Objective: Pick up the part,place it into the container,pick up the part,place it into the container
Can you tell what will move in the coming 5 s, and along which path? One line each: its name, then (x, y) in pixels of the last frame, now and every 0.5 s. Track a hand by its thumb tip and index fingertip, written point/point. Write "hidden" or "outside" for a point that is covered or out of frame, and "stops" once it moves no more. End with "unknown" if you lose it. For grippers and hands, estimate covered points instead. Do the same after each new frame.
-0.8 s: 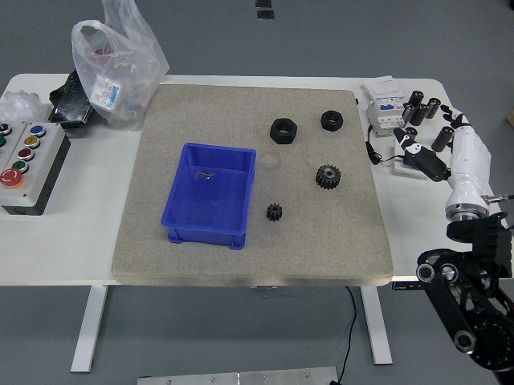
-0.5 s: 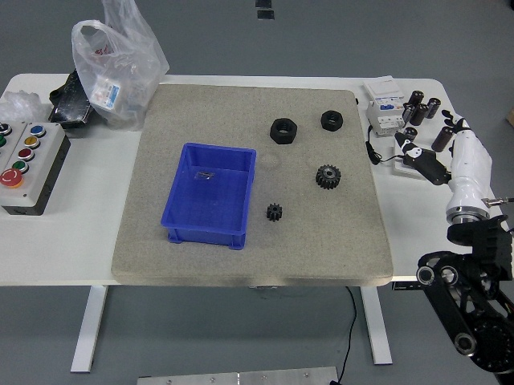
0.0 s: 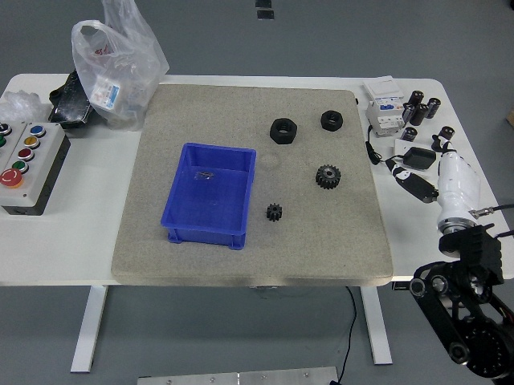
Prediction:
large black gear: (328, 176) (328, 176) (328, 176) (328, 176) (327, 177) (247, 155) (207, 206) (191, 227) stops
small black gear: (275, 212) (275, 212) (275, 212) (275, 212) (275, 212) (275, 212) (275, 212) (275, 212) (275, 212) (275, 212) (278, 199)
blue plastic bin: (210, 195) (210, 195) (210, 195) (210, 195) (210, 195) (210, 195) (204, 200) stops
white and black robot hand: (388, 162)/(434, 137) (365, 174)/(410, 138) (313, 184)/(346, 138) (306, 192)/(324, 156) (318, 186)/(324, 164) (243, 168)/(243, 139) (228, 179)/(226, 143) (261, 197)/(267, 160) (272, 218)/(282, 182) (266, 225)/(270, 194) (273, 208)/(272, 187)

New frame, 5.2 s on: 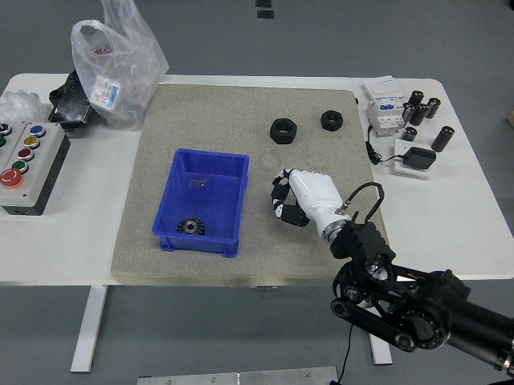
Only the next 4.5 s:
small black gear: (279, 192) (208, 182) hidden (220, 228) stops
white and black robot hand: (275, 200)/(274, 183) (206, 192)/(202, 170) (209, 188)/(202, 160) (297, 128)/(305, 98) (386, 131)/(395, 113) (406, 135)/(410, 107) (394, 133)/(403, 116) (409, 129)/(416, 110) (425, 142)/(431, 109) (427, 144)/(434, 111)

